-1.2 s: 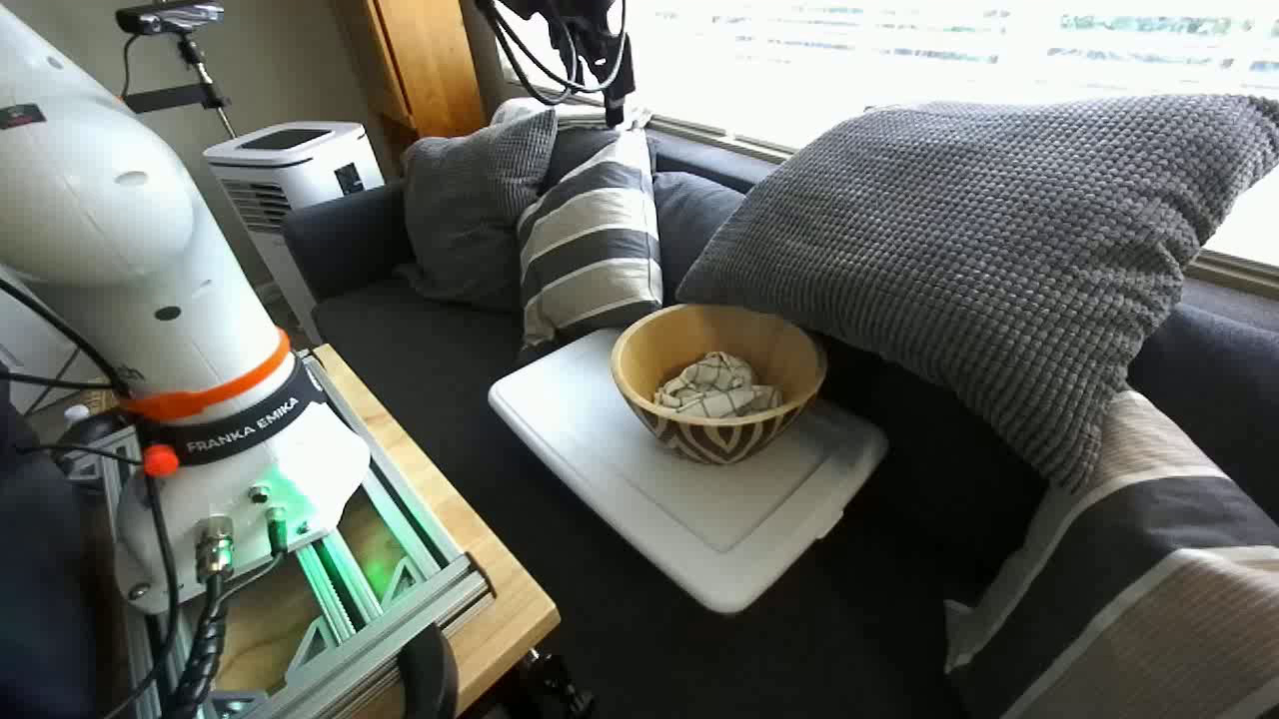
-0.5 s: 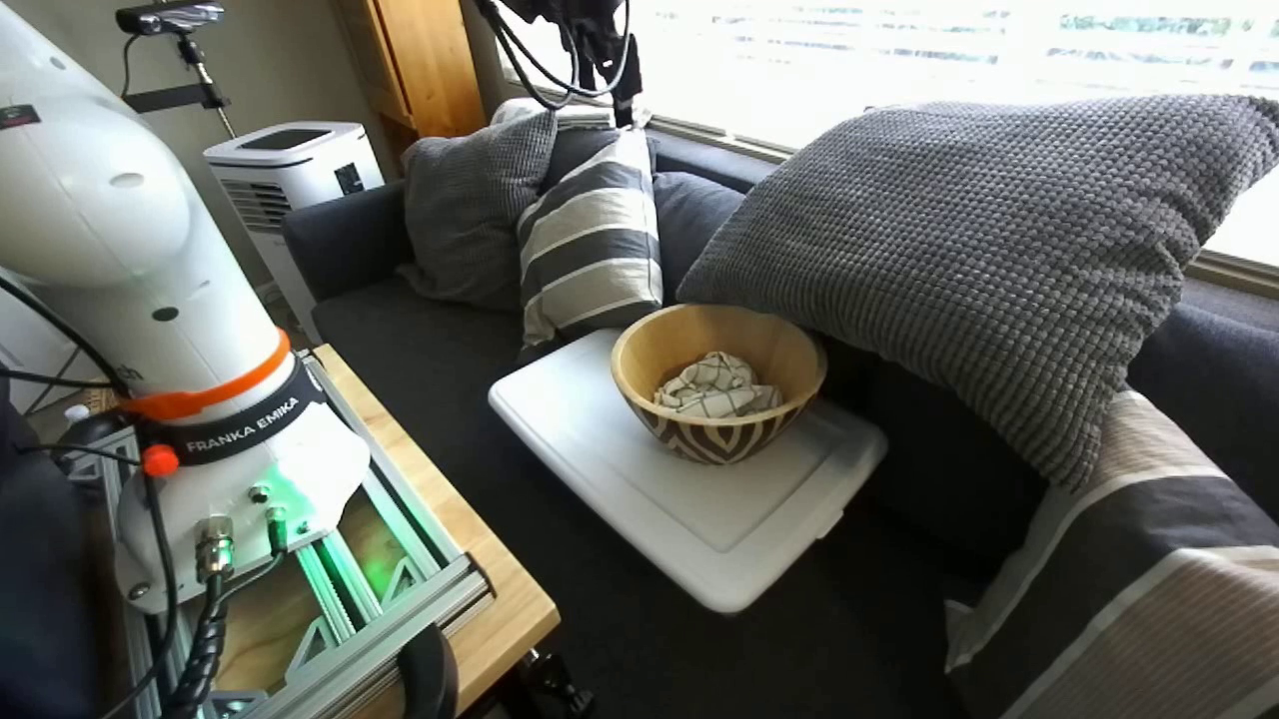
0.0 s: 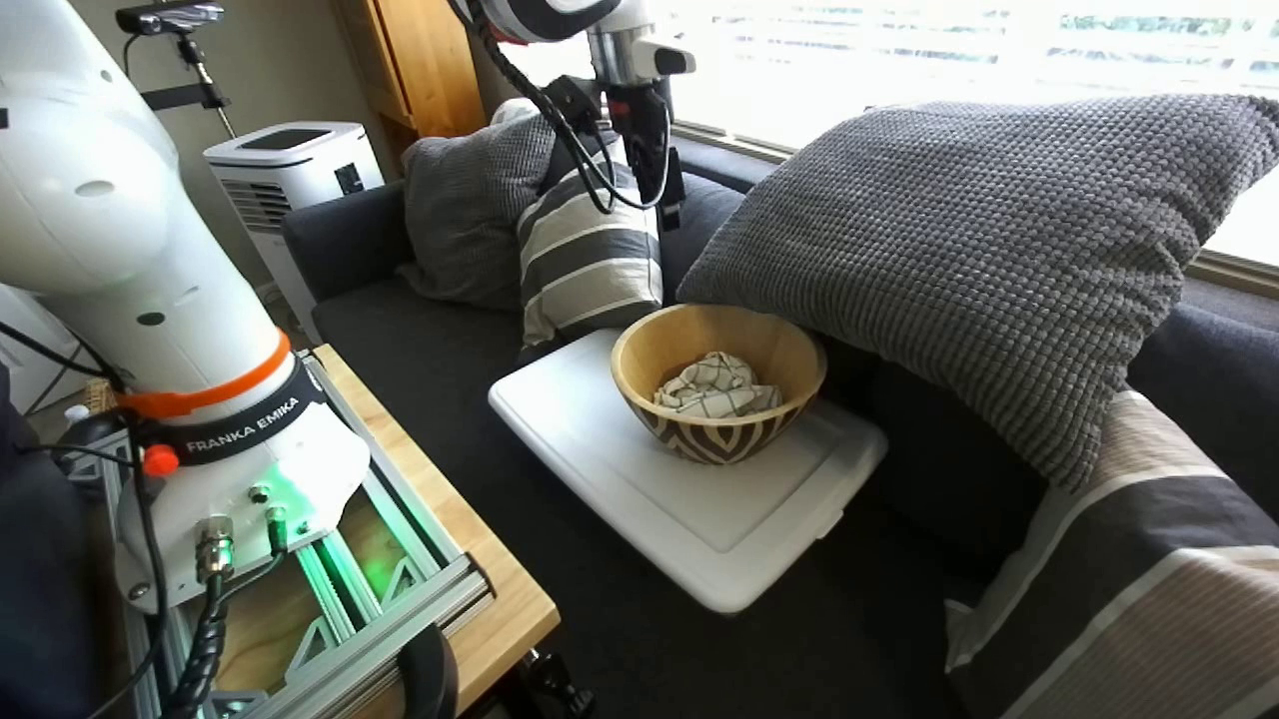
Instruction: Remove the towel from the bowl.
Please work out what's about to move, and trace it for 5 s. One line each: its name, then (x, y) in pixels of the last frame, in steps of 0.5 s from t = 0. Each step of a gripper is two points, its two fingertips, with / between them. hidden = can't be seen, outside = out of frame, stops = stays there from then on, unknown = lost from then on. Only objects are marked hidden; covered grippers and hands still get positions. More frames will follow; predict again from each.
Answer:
white checkered towel: (717, 389) (717, 389) (717, 389) (716, 389) (714, 389) (712, 389) (683, 360) (659, 278) (642, 174) (669, 117) (720, 99)
gripper: (672, 228)/(650, 204) (684, 318)/(666, 293) (689, 377)/(674, 350) (701, 409)/(688, 381) (707, 411)/(701, 398) (688, 395)/(688, 392) (670, 344)/(670, 341) (644, 248)/(644, 244) (615, 129)/(613, 126) (657, 57)/(653, 54) (718, 58)/(715, 55)

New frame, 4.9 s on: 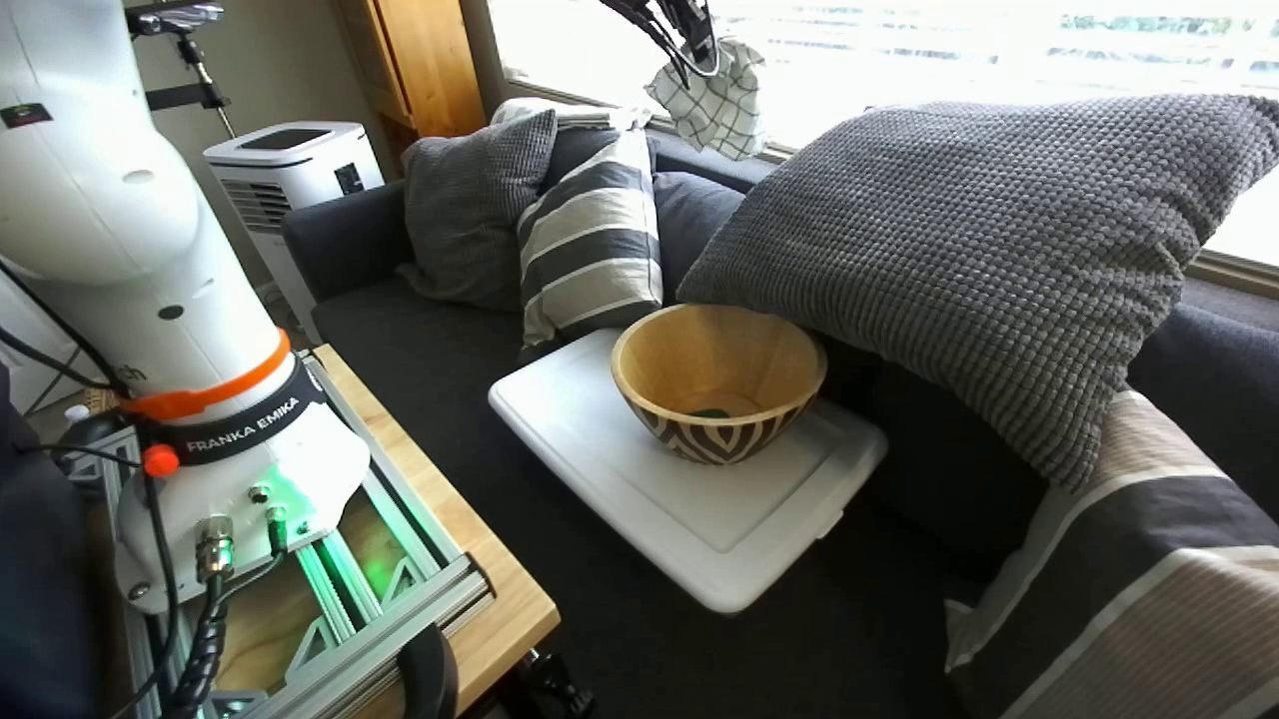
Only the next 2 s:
white checkered towel: (709, 96) (740, 119) (735, 184) stops
gripper: (704, 57)/(700, 55) (737, 70)/(733, 68) (751, 89)/(736, 80) (730, 94)/(706, 86) (668, 123)/(639, 123)

